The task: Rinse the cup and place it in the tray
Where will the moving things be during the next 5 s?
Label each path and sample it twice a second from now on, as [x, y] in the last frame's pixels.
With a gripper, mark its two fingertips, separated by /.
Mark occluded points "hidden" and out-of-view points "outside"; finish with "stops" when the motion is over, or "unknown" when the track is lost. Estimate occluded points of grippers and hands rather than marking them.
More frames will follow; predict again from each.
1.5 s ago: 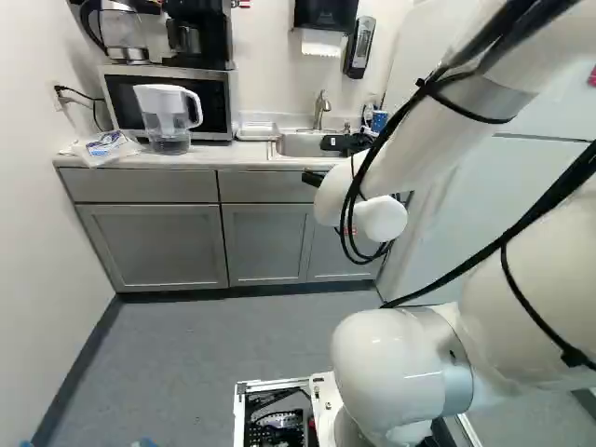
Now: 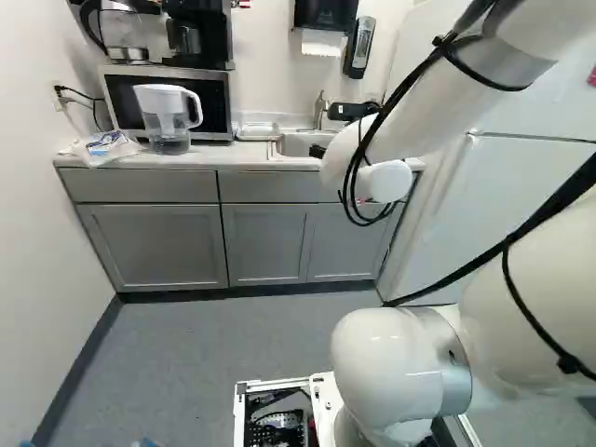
black two-finger gripper: [312, 151]/[367, 154] [313, 142]/[368, 145] [314, 133]/[369, 136] [315, 125]/[370, 128] [315, 117]/[370, 119] [315, 109]/[370, 111] [315, 102]/[370, 105] [316, 96]/[371, 99] [317, 89]/[371, 92] [318, 81]/[372, 85] [318, 80]/[372, 84]

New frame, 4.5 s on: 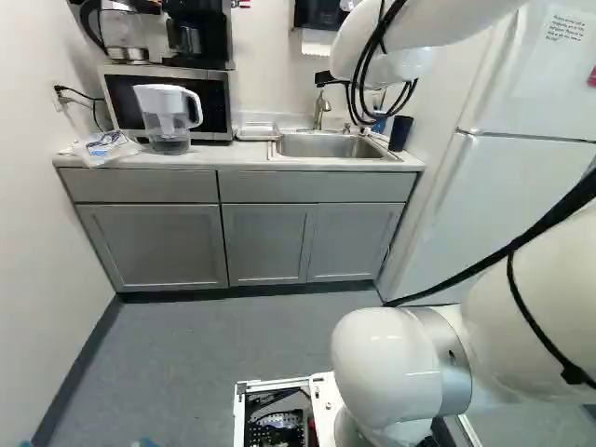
metal faucet handle: [322, 96] [322, 96] [322, 97] [321, 97] [320, 97] [317, 98] [304, 98] [292, 98] [285, 99] stops

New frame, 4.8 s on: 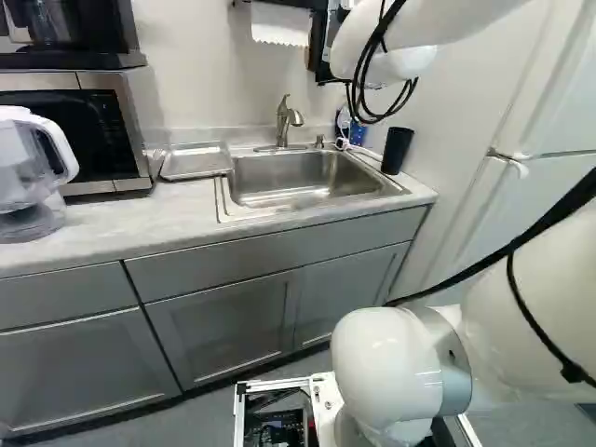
black two-finger gripper: [318, 80]/[372, 84] [317, 80]/[371, 84] [313, 81]/[366, 84] [306, 82]/[357, 86] [299, 86]/[346, 89] [291, 92]/[336, 95] [286, 96]/[329, 99] stops

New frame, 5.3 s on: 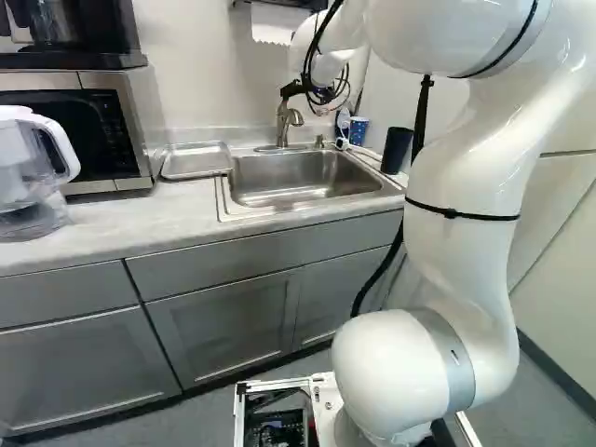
black two-finger gripper: [283, 96]/[324, 99] [283, 96]/[324, 99] [283, 94]/[323, 97] [282, 90]/[323, 93] [282, 88]/[322, 91] [282, 89]/[322, 91] [280, 90]/[323, 93] [280, 95]/[324, 97] [280, 100]/[326, 102] [292, 112]/[341, 113] [298, 122]/[348, 121]

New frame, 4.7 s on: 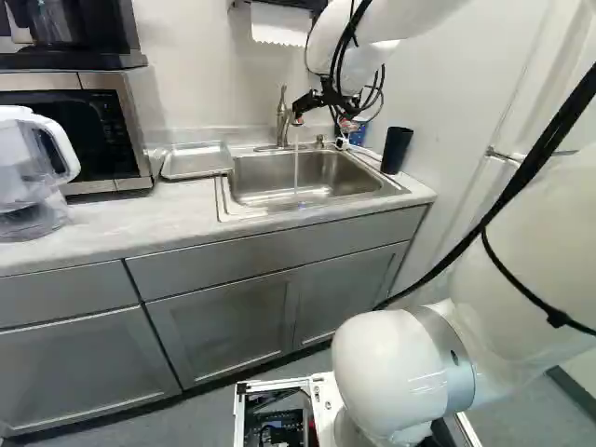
black two-finger gripper: [297, 117]/[346, 117] [299, 125]/[349, 124] [300, 128]/[350, 127] [312, 128]/[362, 128] [325, 129]/[375, 129] [323, 133]/[373, 133] [326, 135]/[376, 136] [332, 138]/[384, 140] [346, 144]/[399, 146] [359, 144]/[412, 147] [366, 140]/[417, 144]

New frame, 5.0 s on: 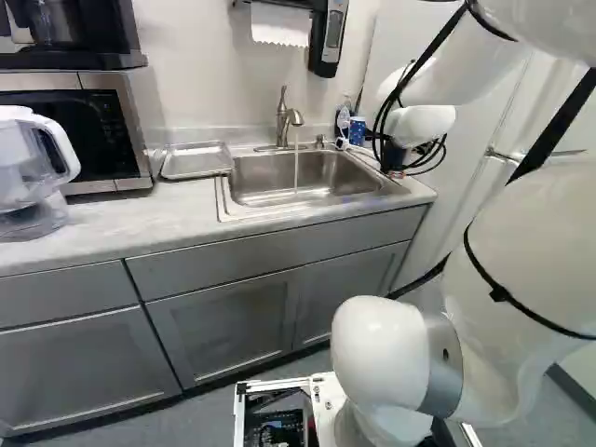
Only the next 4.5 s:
black two-finger gripper: [366, 140]/[417, 144] [368, 139]/[418, 146] [369, 138]/[419, 148] [371, 138]/[419, 150] [371, 141]/[419, 153] [374, 142]/[420, 154] [375, 141]/[420, 153] [373, 140]/[417, 150] [380, 142]/[411, 149] [383, 142]/[409, 149]

